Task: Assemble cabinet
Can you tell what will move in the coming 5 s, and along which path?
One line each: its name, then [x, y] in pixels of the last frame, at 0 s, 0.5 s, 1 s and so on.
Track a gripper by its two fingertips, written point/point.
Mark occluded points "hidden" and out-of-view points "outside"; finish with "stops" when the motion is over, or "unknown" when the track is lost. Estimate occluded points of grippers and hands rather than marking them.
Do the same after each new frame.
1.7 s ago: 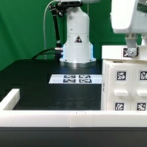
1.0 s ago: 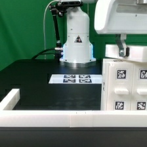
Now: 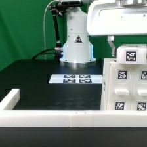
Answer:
gripper: [119, 56]/[146, 56] [119, 57]/[138, 56] [125, 56]/[128, 56] [129, 57]/[125, 57] [132, 48]/[131, 45] [128, 47]/[141, 46] [122, 48]/[146, 45] [117, 47]/outside [112, 44]/outside [111, 44]/[146, 41] [106, 42]/[136, 39]

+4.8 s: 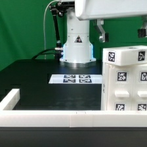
white cabinet top block: [130, 55] [130, 55] [130, 55] [130, 55] [130, 56] [129, 56] [127, 55] [124, 55] [124, 55] [126, 55] [126, 56]
white cabinet body with doors: [128, 89] [128, 89] [128, 89] [128, 89] [128, 89] [127, 90] [125, 90] [123, 90] [122, 90] stops
gripper: [107, 42]/[140, 38] [111, 43]/[130, 41] [120, 44]/[120, 43] [123, 45]/[111, 43] [133, 49]/[115, 46] [131, 57]/[119, 53] [123, 56]/[114, 53] [117, 54]/[119, 52] [110, 53]/[127, 53] [110, 52]/[132, 54] [112, 52]/[137, 55]

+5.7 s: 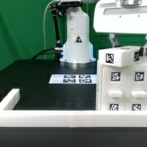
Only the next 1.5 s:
gripper: [119, 53]/[141, 56] [129, 55]/[144, 56] [141, 54]/[141, 56] [145, 55]/[145, 57]

